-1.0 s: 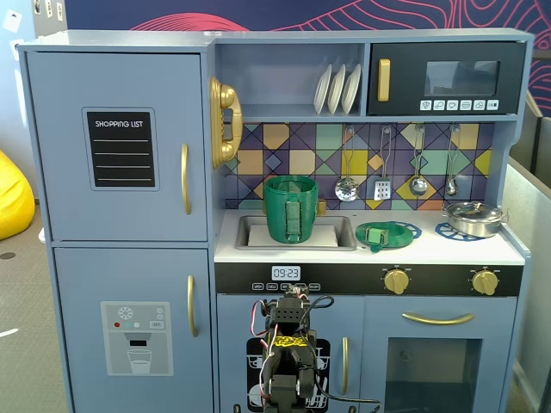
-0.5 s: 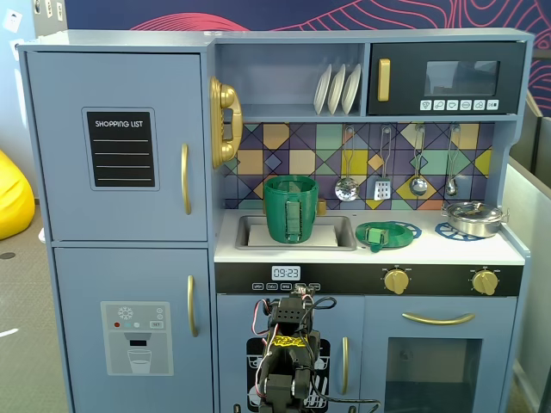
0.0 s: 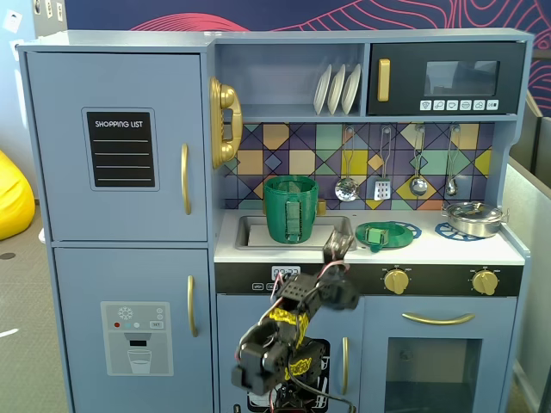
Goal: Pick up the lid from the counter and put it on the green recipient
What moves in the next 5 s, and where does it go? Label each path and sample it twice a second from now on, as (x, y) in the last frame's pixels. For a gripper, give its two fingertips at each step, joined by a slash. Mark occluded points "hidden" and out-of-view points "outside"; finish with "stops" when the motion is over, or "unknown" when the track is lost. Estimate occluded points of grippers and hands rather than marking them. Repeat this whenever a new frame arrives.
green round lid: (384, 235) (384, 235) (384, 235) (383, 234) (368, 207) (337, 154) (291, 168) (288, 170) (290, 180) stops
black robot gripper: (344, 280)/(352, 281) (363, 249)/(380, 250) (368, 237)/(387, 237) (370, 235)/(386, 235) (356, 209)/(371, 209) (327, 157)/(343, 158) (287, 168)/(302, 168) (285, 170)/(300, 169) (287, 179)/(302, 178) (291, 182)/(310, 182) (287, 202)/(303, 202)

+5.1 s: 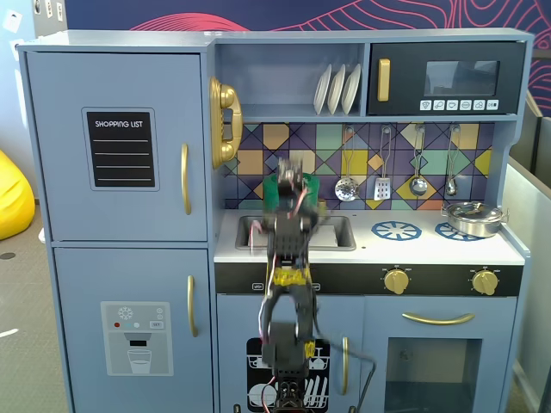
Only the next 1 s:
black robot gripper: (286, 206)/(301, 206) (289, 300)/(296, 300) (293, 312)/(298, 312)

